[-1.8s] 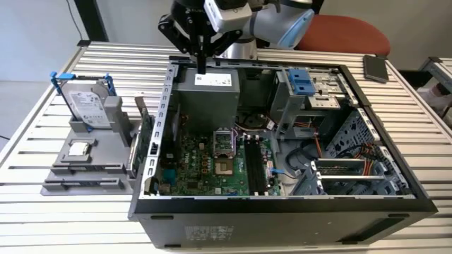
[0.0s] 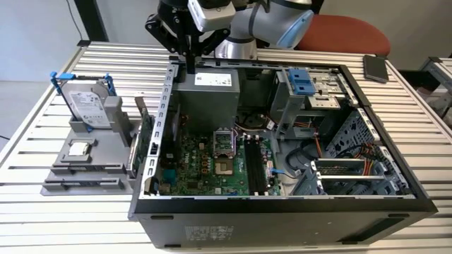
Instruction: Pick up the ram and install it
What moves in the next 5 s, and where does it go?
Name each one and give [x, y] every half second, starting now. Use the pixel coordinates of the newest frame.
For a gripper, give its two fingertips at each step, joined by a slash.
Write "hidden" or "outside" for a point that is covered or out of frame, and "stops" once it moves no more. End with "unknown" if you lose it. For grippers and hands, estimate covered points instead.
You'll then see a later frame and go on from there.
gripper: [192, 70]/[192, 70] [189, 70]/[189, 70] [186, 70]/[186, 70] [185, 70]/[185, 70] [183, 71]/[183, 71] [178, 70]/[178, 70] [171, 70]/[171, 70] [166, 70]/[166, 70] [160, 70]/[160, 70] [156, 70]/[156, 70] [152, 70]/[152, 70]

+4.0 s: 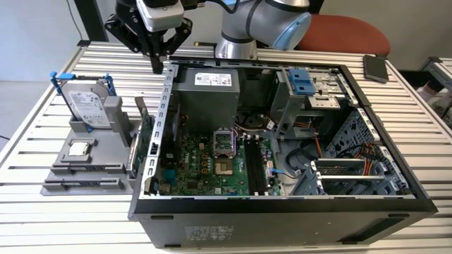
gripper: [160, 70]/[160, 70] [156, 70]/[156, 70] [152, 70]/[152, 70] [146, 70]/[146, 70] [139, 70]/[139, 70] [135, 70]/[135, 70] [133, 69]/[133, 69] [131, 69]/[131, 69] [130, 69]/[130, 69] [127, 69]/[127, 69] [121, 69]/[121, 69]

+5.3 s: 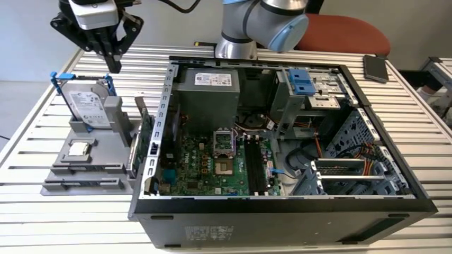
gripper: [117, 69]/[117, 69] [113, 69]/[113, 69] [109, 69]/[109, 69] [104, 69]/[104, 69] [101, 69]/[101, 69] [97, 69]/[97, 69] [91, 69]/[91, 69] [85, 69]/[85, 69] [82, 69]/[82, 69] [77, 70]/[77, 70] [72, 70]/[72, 70]

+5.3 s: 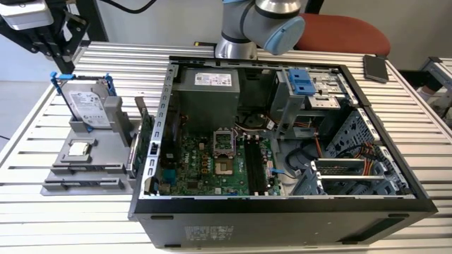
gripper: [69, 70]/[69, 70] [67, 70]/[67, 70] [66, 71]/[66, 71] [63, 76]/[63, 76] [59, 82]/[59, 82] [55, 88]/[55, 88] [51, 96]/[51, 96] [44, 103]/[44, 103] [39, 109]/[39, 109] [35, 116]/[35, 116] [33, 120]/[33, 120]

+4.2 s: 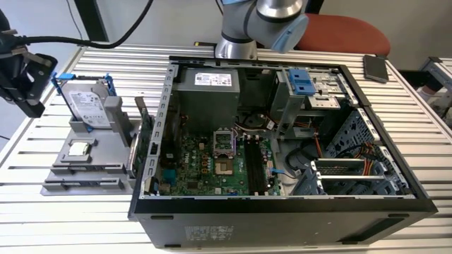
gripper: [38, 111]/[38, 111] [34, 118]/[34, 118] [33, 120]/[33, 120] [33, 120]/[33, 120] [32, 120]/[32, 120] stops

